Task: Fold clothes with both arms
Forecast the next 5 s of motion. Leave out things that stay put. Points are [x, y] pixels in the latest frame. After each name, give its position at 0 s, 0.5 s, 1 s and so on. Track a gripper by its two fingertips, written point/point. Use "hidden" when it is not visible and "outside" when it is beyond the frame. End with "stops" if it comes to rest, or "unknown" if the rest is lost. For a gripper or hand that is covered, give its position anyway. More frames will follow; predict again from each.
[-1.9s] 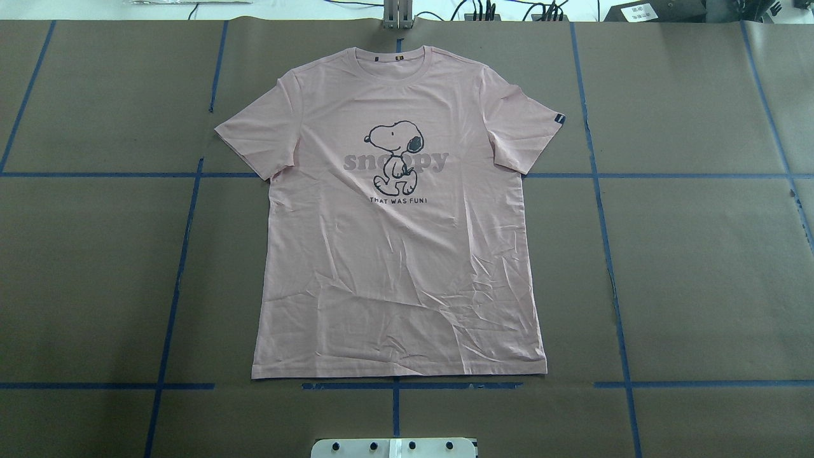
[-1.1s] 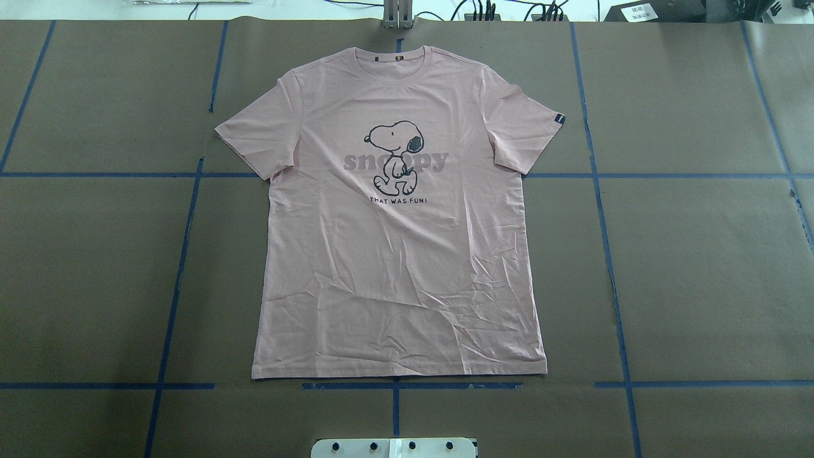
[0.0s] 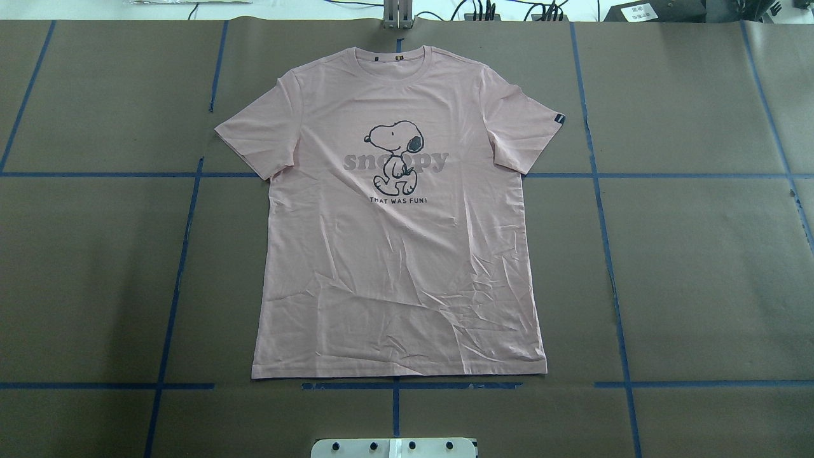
robot's right gripper: outside [691, 112]/[734, 106] [577, 107]/[615, 106] [553, 108]/[584, 107] [547, 111]/[577, 110] [548, 115]/[576, 114] [543, 110]/[570, 110] [545, 112]/[571, 113] [544, 115]/[569, 115] stops

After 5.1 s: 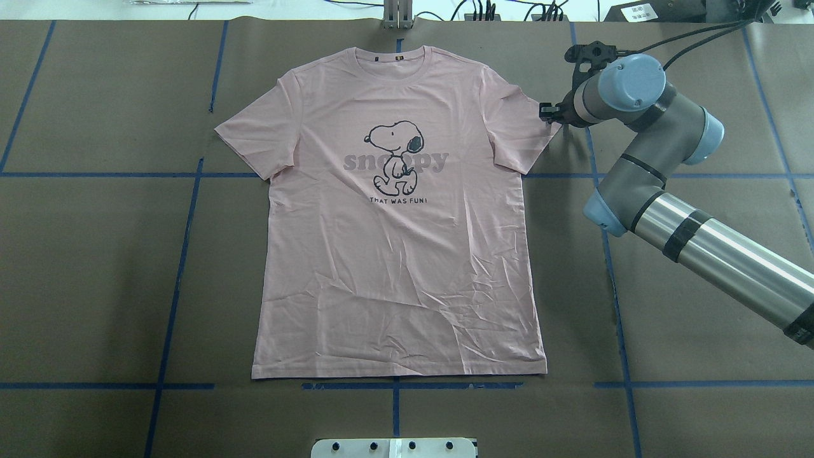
robot's left gripper: outside outside outside outside outside outside [62, 95]/[94, 98] [175, 111]/[198, 109] [203, 125]/[226, 124] [211, 133]/[232, 132] [222, 132]/[223, 132]
robot's right gripper: [547, 119]/[567, 119] [551, 114]/[552, 114] [513, 97]/[514, 97] [461, 102]/[462, 102] [434, 96]/[459, 98] [479, 61]/[525, 59] [593, 59]/[637, 50] [616, 66]/[658, 57] stops

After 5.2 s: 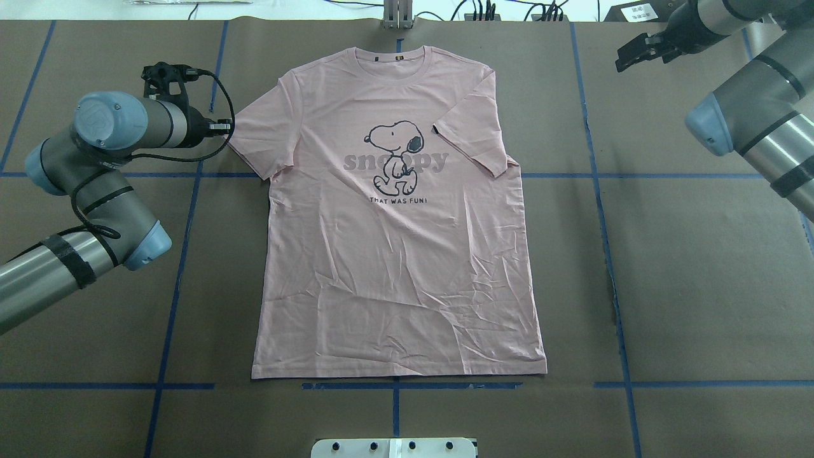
robot's left gripper: [224, 130]/[224, 130] [246, 117]/[246, 117] [310, 118]/[310, 118] [318, 119]/[333, 117] [299, 144]/[346, 141] [290, 232]/[339, 231] [257, 315]/[305, 315] [246, 355]/[280, 354] [248, 363]/[276, 362] [252, 369]/[277, 368] [265, 370]/[266, 370]
robot's right gripper: [618, 67]/[660, 59] [618, 67]/[660, 59] [617, 67]/[660, 59] [609, 65]/[652, 59] [546, 93]/[592, 97] [505, 215]/[556, 224] [509, 310]/[556, 321] [515, 323]/[562, 334] stops

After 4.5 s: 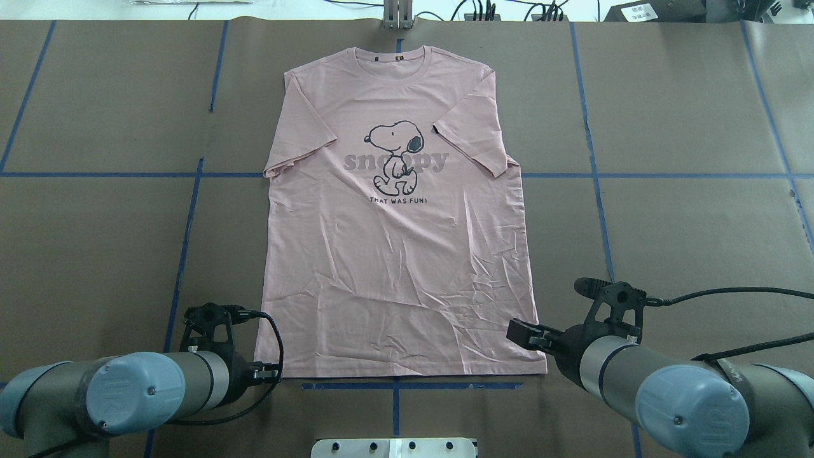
robot's left gripper: [252, 369]/[277, 369] [265, 370]/[266, 370] [266, 370]/[267, 370] [268, 369]/[268, 369] [269, 366]/[270, 366] [269, 365]/[270, 365] [269, 364]/[270, 364] [270, 363]/[270, 363] [262, 367]/[263, 367] [251, 339]/[252, 339] [267, 262]/[268, 262]
robot's right gripper: [514, 324]/[562, 334] [514, 325]/[562, 335] [517, 327]/[563, 337] [524, 332]/[563, 340] [525, 339]/[560, 345] [524, 352]/[555, 357] [527, 359]/[546, 363] [534, 358]/[535, 358] [545, 358]/[546, 358] [559, 346]/[560, 347] [517, 261]/[518, 261]

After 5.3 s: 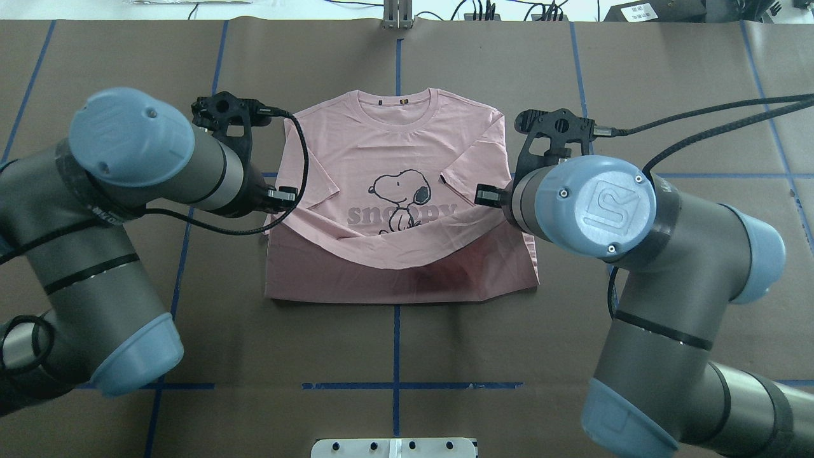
pink Snoopy T-shirt: [397, 204] [397, 186] [395, 179] [394, 172] [395, 172] [396, 172] [396, 172] [396, 172] [390, 171] [373, 168] [349, 162]
robot's left gripper: [274, 206]/[275, 206] [264, 135]/[264, 135] [271, 106]/[271, 106] [259, 97]/[266, 98] [225, 93]/[268, 103] [220, 165]/[261, 171] [258, 227]/[282, 228] [262, 234]/[283, 235] [269, 234]/[270, 234] [228, 186]/[229, 186] [206, 92]/[207, 93]
robot's right gripper: [510, 200]/[511, 200] [516, 136]/[517, 137] [500, 101]/[501, 101] [511, 90]/[518, 91] [493, 85]/[531, 87] [489, 91]/[534, 92] stops

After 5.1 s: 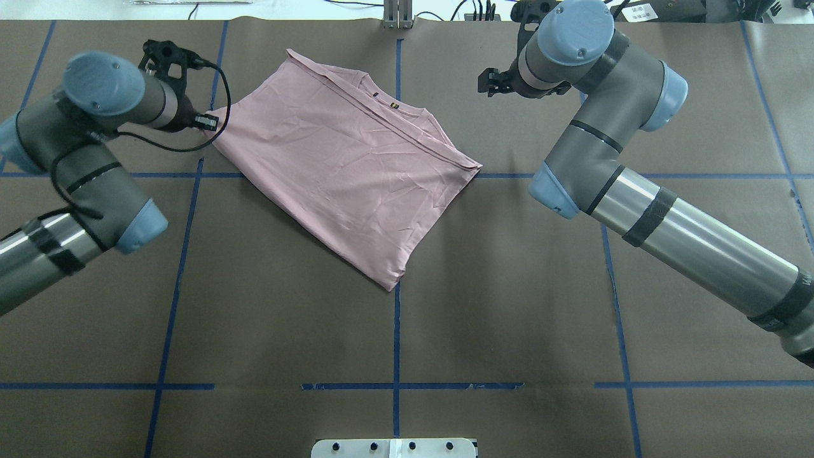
pink Snoopy T-shirt: [346, 162] [334, 152] [323, 142] [320, 140] [320, 140] [320, 140] [320, 140] [328, 149] [344, 168] [358, 190] [372, 213]
robot's left gripper: [208, 83]/[209, 83] [197, 58]/[204, 60] [167, 54]/[205, 68] [166, 55]/[207, 70] [175, 61]/[216, 74] [176, 62]/[217, 75] [176, 63]/[217, 76] [176, 64]/[217, 77] [185, 66]/[226, 80] [213, 79]/[253, 90] [251, 130]/[290, 132]
robot's right gripper: [491, 92]/[536, 93] [483, 92]/[528, 95] [431, 107]/[473, 116] [397, 150]/[434, 155] [401, 174]/[434, 177] [406, 184]/[435, 187] [413, 187]/[428, 190] [415, 188]/[417, 188] [435, 210]/[436, 211] [451, 280]/[453, 280] [455, 320]/[457, 321]

